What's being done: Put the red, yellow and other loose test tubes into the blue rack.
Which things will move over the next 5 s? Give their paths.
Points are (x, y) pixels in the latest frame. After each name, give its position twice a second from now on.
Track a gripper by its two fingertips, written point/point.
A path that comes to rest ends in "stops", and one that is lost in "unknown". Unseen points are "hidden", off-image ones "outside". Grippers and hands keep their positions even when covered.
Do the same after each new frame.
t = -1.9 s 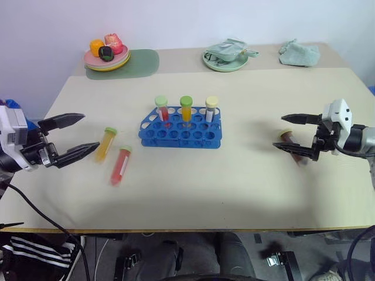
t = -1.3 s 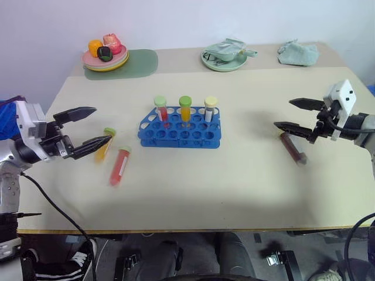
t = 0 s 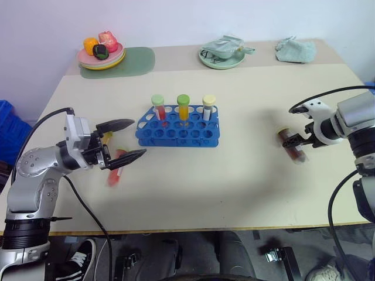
dark brown test tube with cream cap: (292, 145) (293, 145) (290, 145) (253, 113) (219, 103) (201, 109) (201, 117) (196, 119) (199, 115) (196, 119) (197, 122)
yellow test tube with green cap: (101, 146) (101, 146) (101, 146) (102, 145) (97, 148) (94, 149) (93, 149) (90, 151) stops
red test tube with pale green cap: (117, 167) (117, 167) (117, 167) (118, 166) (114, 168) (112, 169) (111, 170) (108, 172) stops
left gripper: (135, 121)/(146, 150) (133, 122)/(146, 150) (134, 119)/(146, 148) (129, 117)/(142, 144) (128, 113)/(141, 140) (127, 111)/(140, 139) (127, 115)/(139, 142) (122, 112)/(137, 139) (122, 112)/(136, 138) (121, 113)/(135, 139) (114, 115)/(129, 140)
right gripper: (292, 139)/(282, 145) (294, 139)/(282, 145) (290, 139)/(282, 146) (253, 110)/(244, 119) (221, 99)/(211, 108) (204, 105)/(193, 112) (204, 113)/(193, 119) (199, 115)/(188, 121) (202, 111)/(191, 117) (199, 115)/(188, 122) (213, 118)/(203, 134)

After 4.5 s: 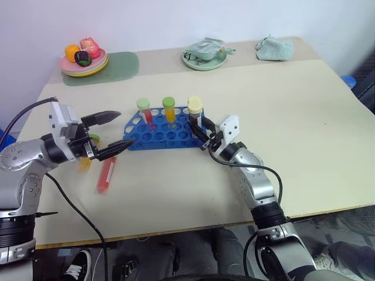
dark brown test tube with cream cap: (196, 119) (197, 122) (198, 125) stops
yellow test tube with green cap: (88, 153) (90, 152) (92, 151) (95, 150) (94, 150) (93, 151) (92, 151) (91, 151) (90, 151) (87, 144) (96, 88)
left gripper: (121, 113)/(135, 139) (114, 115)/(129, 140) (107, 117)/(124, 141) (97, 120)/(116, 141) (97, 129)/(106, 141) (97, 138)/(96, 141) (96, 140)/(92, 141) (97, 141)/(92, 141) (97, 142)/(92, 142) (93, 138)/(88, 135) (101, 84)/(97, 81)
right gripper: (199, 115)/(188, 122) (213, 118)/(203, 134) (227, 121)/(217, 146) (236, 122)/(229, 156) (227, 120)/(221, 154) (218, 117)/(212, 152) (215, 116)/(209, 151) (215, 114)/(209, 148) (216, 111)/(209, 146) (216, 111)/(209, 145) (226, 109)/(218, 143)

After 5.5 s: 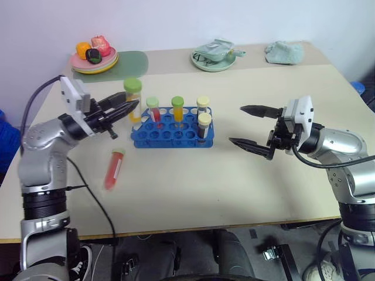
yellow test tube with green cap: (134, 102) (163, 116) (178, 118) (180, 118) (180, 123) (180, 128) (180, 128) (178, 128) stops
left gripper: (139, 101)/(131, 93) (169, 117)/(160, 109) (184, 120)/(175, 112) (187, 121)/(176, 111) (190, 126)/(175, 112) (193, 132)/(173, 114) (165, 132)/(146, 109) (131, 138)/(109, 124) (119, 157)/(103, 148) (122, 162)/(111, 150) (123, 167)/(112, 156)
right gripper: (240, 108)/(229, 139) (246, 110)/(234, 140) (249, 110)/(235, 140) (248, 110)/(235, 140) (248, 109)/(235, 139) (248, 109)/(235, 139) (249, 111)/(237, 141) (247, 116)/(238, 147) (243, 118)/(236, 149) (242, 120)/(235, 150) (241, 123)/(235, 153)

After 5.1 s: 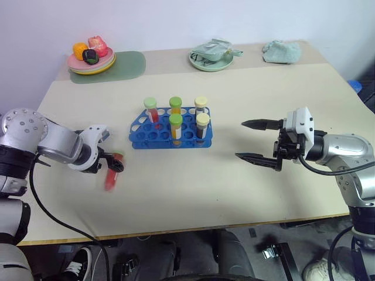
red test tube with pale green cap: (114, 171) (110, 169) (107, 151) (117, 100) (144, 111) (154, 115) (154, 120) (154, 122) (153, 124) (151, 125) (154, 130)
left gripper: (123, 169)/(111, 157) (118, 165)/(111, 159) (116, 148)/(108, 142) (126, 99)/(117, 93) (152, 111)/(141, 104) (160, 114)/(148, 109) (162, 119)/(150, 114) (161, 121)/(149, 115) (161, 123)/(148, 118) (159, 128)/(138, 117) (134, 140)/(114, 118)
right gripper: (241, 124)/(235, 154) (241, 124)/(235, 154) (241, 124)/(235, 154) (243, 121)/(236, 151) (250, 121)/(240, 150) (252, 121)/(242, 149) (252, 120)/(242, 149) (253, 119)/(243, 149) (253, 119)/(243, 148) (254, 119)/(244, 148) (262, 120)/(253, 148)

